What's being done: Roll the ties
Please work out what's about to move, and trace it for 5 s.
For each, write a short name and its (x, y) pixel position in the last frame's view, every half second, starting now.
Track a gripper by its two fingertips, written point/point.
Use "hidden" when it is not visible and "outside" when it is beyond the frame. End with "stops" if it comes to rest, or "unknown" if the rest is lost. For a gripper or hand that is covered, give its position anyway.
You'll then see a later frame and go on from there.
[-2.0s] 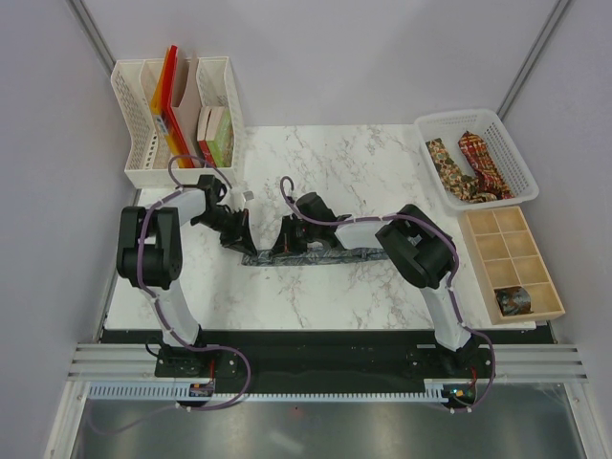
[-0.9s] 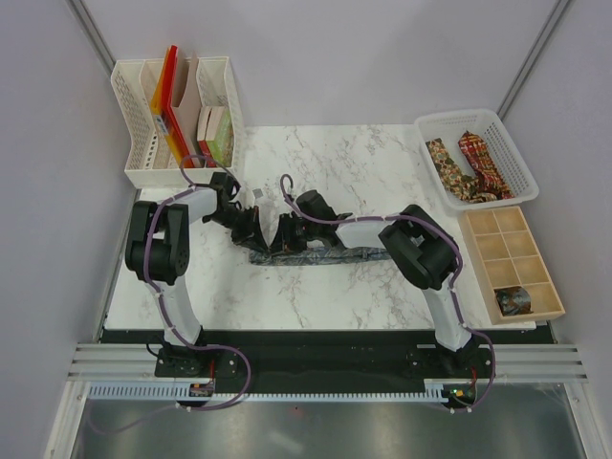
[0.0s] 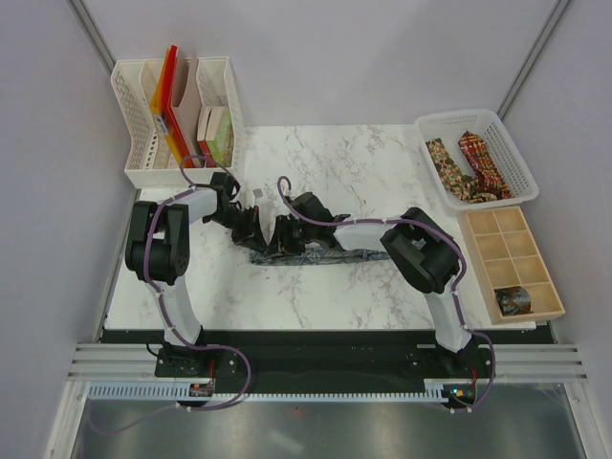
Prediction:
robot's left gripper: (268, 250)/(268, 250) (268, 250)/(268, 250) (268, 250)/(268, 250) (238, 217)/(256, 221) (244, 244)/(249, 271) (249, 242)/(251, 268) (255, 247)/(255, 265) (256, 253)/(256, 266) (257, 255)/(257, 268) (270, 246)/(269, 258) (274, 250)/(274, 260)
robot's right gripper: (265, 255)/(273, 256) (262, 254)/(270, 256) (268, 256)/(268, 256) (269, 258)/(269, 258) (269, 258)/(269, 258) (269, 258)/(269, 258) (269, 259)/(269, 259) (273, 262)/(273, 262) stops

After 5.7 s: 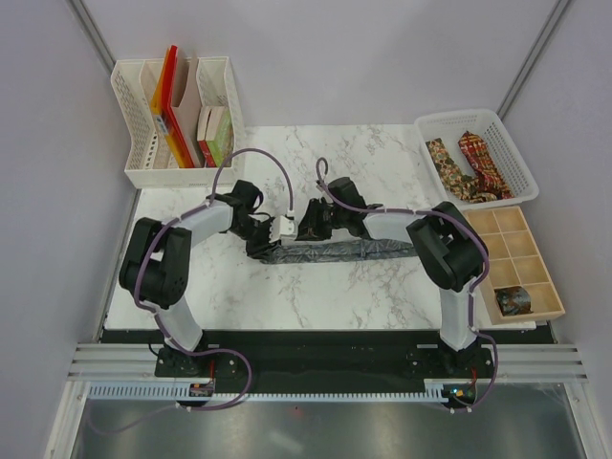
blue-grey patterned tie: (342, 251) (336, 255) (330, 259) (325, 260) (323, 260) (321, 260) (321, 260) (324, 260) (330, 259) (336, 257) (338, 256)
robot's left gripper: (272, 252)/(272, 260) (258, 258)/(258, 266) (258, 258)/(259, 265) (259, 258)/(259, 266) (259, 257)/(259, 266) (250, 250)/(251, 269) (250, 247)/(250, 269) (259, 252)/(259, 268) (270, 255)/(270, 266) stops
robot's right gripper: (292, 237)/(294, 238) (280, 257)/(284, 258) (267, 248)/(273, 252) (260, 256)/(267, 261) (259, 260)/(260, 261) (263, 261)/(263, 261) (267, 261)/(267, 261) (269, 262)/(269, 262) (271, 261)/(271, 261) (279, 254)/(282, 256) (276, 255)/(282, 259)

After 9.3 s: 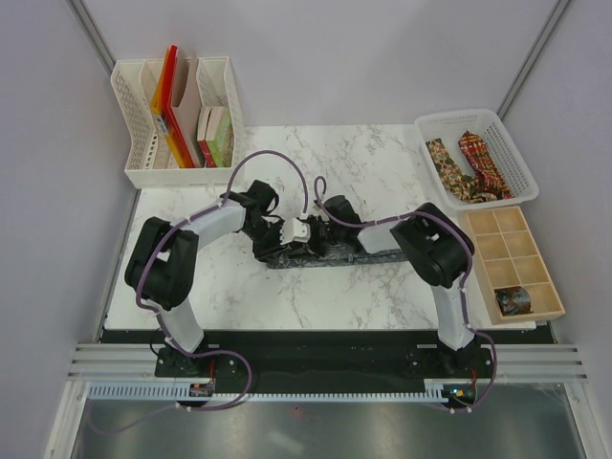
robot's left gripper: (277, 257)/(277, 264) (278, 257)/(278, 264) (278, 257)/(278, 264) (278, 253)/(278, 270) (276, 248)/(276, 269) (280, 244)/(280, 266) (280, 248)/(280, 266) (274, 258)/(274, 268) (270, 258)/(270, 272) (278, 259)/(278, 267) (280, 260)/(280, 268)
robot's right gripper: (285, 253)/(289, 256) (281, 251)/(289, 257) (282, 258)/(282, 258) (288, 257)/(288, 257) (297, 257)/(297, 257) (298, 257)/(298, 257) (289, 260)/(289, 260) (281, 266)/(281, 266) (281, 267)/(281, 267) (283, 265)/(283, 265) (287, 261)/(291, 264)

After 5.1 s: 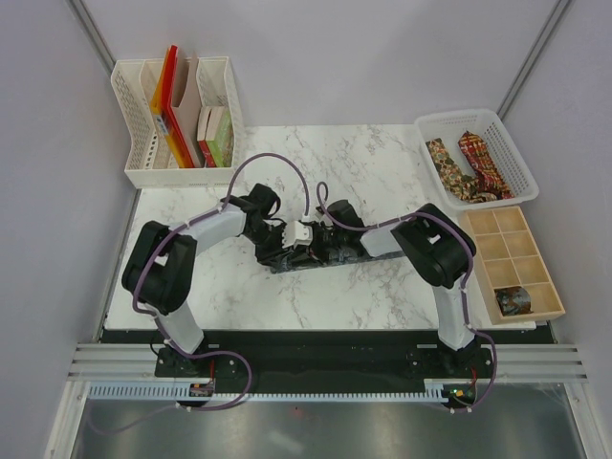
robot's left gripper: (280, 260)/(280, 268) (281, 260)/(281, 267) (281, 260)/(281, 267) (282, 256)/(282, 274) (275, 245)/(276, 267) (278, 241)/(279, 267) (275, 256)/(275, 268) (279, 257)/(280, 267) (281, 258)/(281, 267) (281, 258)/(282, 267) (280, 252)/(281, 275)

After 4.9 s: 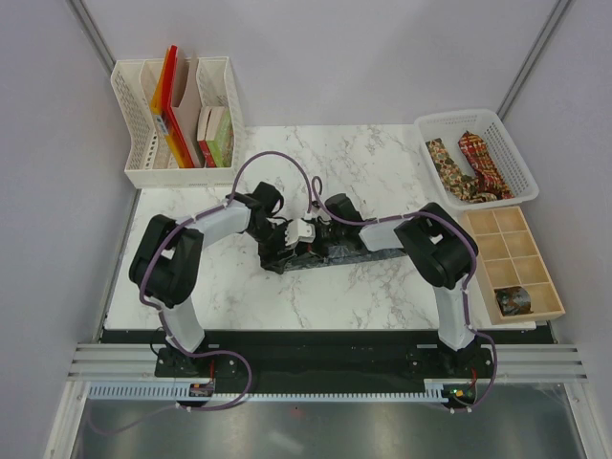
blue-grey patterned tie: (343, 253) (343, 253) (332, 257) (325, 260) (324, 260) (325, 259) (327, 258) stops
robot's left gripper: (282, 254)/(282, 272) (269, 234)/(273, 261) (264, 246)/(264, 275) (265, 251)/(264, 278) (264, 259)/(264, 274) (265, 259)/(265, 269) (267, 256)/(266, 267) (264, 254)/(263, 270) (261, 250)/(260, 270) (268, 257)/(267, 264) (271, 256)/(271, 264)
robot's right gripper: (290, 259)/(290, 259) (297, 262)/(297, 262) (288, 265)/(288, 265) (274, 270)/(274, 270) (271, 268)/(271, 268) (274, 264)/(274, 264) (276, 260)/(276, 260) stops

